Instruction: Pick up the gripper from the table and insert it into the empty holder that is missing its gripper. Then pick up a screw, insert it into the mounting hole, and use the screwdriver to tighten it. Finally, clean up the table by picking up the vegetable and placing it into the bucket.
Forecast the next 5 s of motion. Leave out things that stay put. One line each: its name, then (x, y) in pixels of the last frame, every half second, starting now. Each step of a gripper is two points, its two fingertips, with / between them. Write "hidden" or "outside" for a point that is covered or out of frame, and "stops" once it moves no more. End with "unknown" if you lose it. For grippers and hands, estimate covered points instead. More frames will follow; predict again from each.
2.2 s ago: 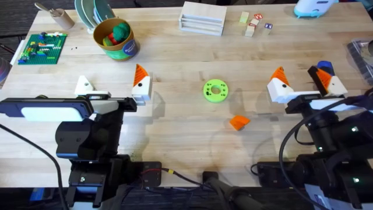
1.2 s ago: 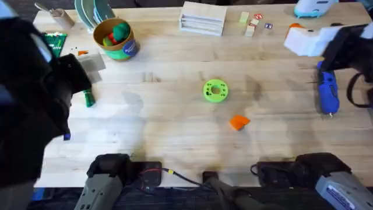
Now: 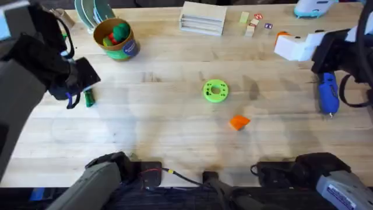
left gripper: (54, 92)/(92, 75) (50, 63)/(110, 51) (46, 35)/(127, 28) (62, 31)/(146, 29) (91, 57)/(155, 56) (97, 67)/(154, 64) (104, 71)/(158, 70) (110, 73)/(161, 74) (128, 76)/(175, 89) (153, 82)/(193, 113) (157, 85)/(195, 119)
right gripper: (282, 32)/(318, 31) (282, 32)/(318, 31) (282, 32)/(318, 31) (282, 32)/(318, 31) (282, 32)/(318, 31) (282, 32)/(318, 31) (282, 32)/(318, 31) (282, 32)/(318, 31) (282, 32)/(318, 31) (270, 53)/(302, 48) (240, 107)/(265, 90)

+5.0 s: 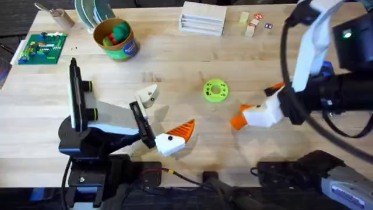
orange gripper finger: (240, 122) (240, 122) (225, 102) (211, 81) (196, 61) (172, 87) (164, 91) (164, 93) (161, 92) (159, 91) (154, 90)
left gripper: (157, 85)/(195, 119) (157, 85)/(195, 119) (157, 85)/(195, 119) (157, 85)/(195, 119) (157, 85)/(195, 119) (155, 83)/(194, 117) (153, 82)/(192, 114) (153, 82)/(192, 114) (151, 82)/(191, 111) (149, 81)/(190, 109) (146, 80)/(188, 106)
right gripper: (240, 107)/(265, 90) (231, 121)/(248, 114) (219, 101)/(231, 98) (206, 80)/(214, 81) (194, 60)/(197, 64) (171, 85)/(174, 91) (164, 87)/(169, 94) (166, 88)/(170, 96) (163, 86)/(168, 94) (160, 83)/(165, 93) (151, 85)/(157, 93)

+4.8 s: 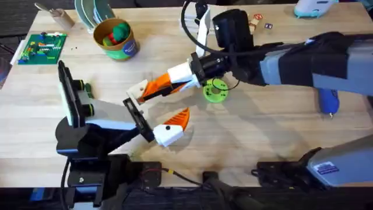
orange gripper finger: (156, 90) (152, 90) (149, 90) (147, 90) (150, 92) (163, 99) stops
left gripper: (147, 80)/(189, 107) (144, 79)/(187, 105) (143, 78)/(186, 104) (141, 78)/(184, 101) (149, 81)/(186, 105) (181, 96)/(195, 126) stops
right gripper: (153, 85)/(159, 93) (148, 83)/(154, 92) (145, 81)/(150, 90) (142, 81)/(147, 89) (140, 83)/(148, 91) (143, 83)/(157, 90) (166, 59)/(179, 64) (191, 54)/(203, 60) (203, 73)/(215, 71) (204, 94)/(216, 84) (203, 102)/(214, 90)

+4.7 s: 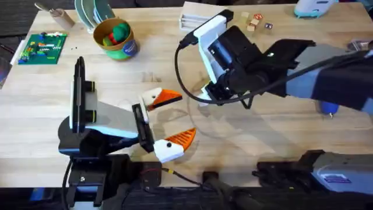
lime green screw holder ring: hidden hidden hidden (219, 95) (225, 88) (228, 87) stops
right gripper: (203, 101)/(216, 89) (202, 102)/(212, 91) (205, 99)/(211, 93) (208, 97)/(211, 95) (217, 86)/(220, 84) (208, 72)/(211, 70) (195, 58)/(198, 57) (172, 75)/(175, 73) (149, 92)/(152, 90) (149, 96)/(152, 94) (151, 98)/(154, 97)

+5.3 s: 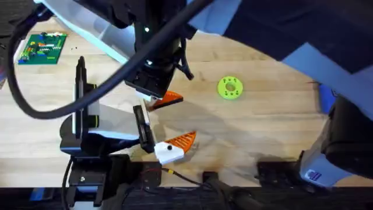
right gripper: (153, 99)/(156, 97) (153, 100)/(156, 99) (152, 99)/(155, 98) (152, 99)/(155, 97) (153, 99)/(155, 97) (152, 100)/(155, 98) (150, 102)/(156, 94) (150, 105)/(162, 83) (196, 58)/(217, 33) (268, 30)/(300, 21) (297, 52)/(342, 52)

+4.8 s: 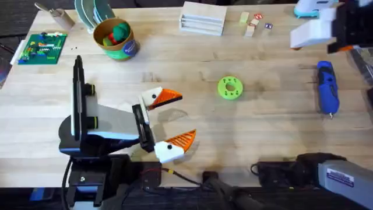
orange gripper finger: (164, 99) (167, 104) (170, 109) (173, 113) stops
small black screw: (154, 96) (156, 103) (157, 109) (159, 113) stops
blue electric screwdriver: (328, 88) (328, 88) (328, 88) (328, 88) (328, 88) (327, 87) (325, 86) (347, 52) (295, 14) (177, 44) (157, 50)
left gripper: (182, 96)/(196, 129) (185, 102)/(193, 123) (187, 107)/(191, 116) (188, 111)/(189, 113) stops
right gripper: (293, 48)/(340, 50) (303, 58)/(343, 57) (313, 67)/(346, 63) (314, 74)/(342, 70) (307, 79)/(337, 75) (313, 78)/(333, 76) (316, 74)/(332, 73) (340, 36)/(358, 38) outside (160, 14)/(183, 0) (137, 30)/(161, 14)

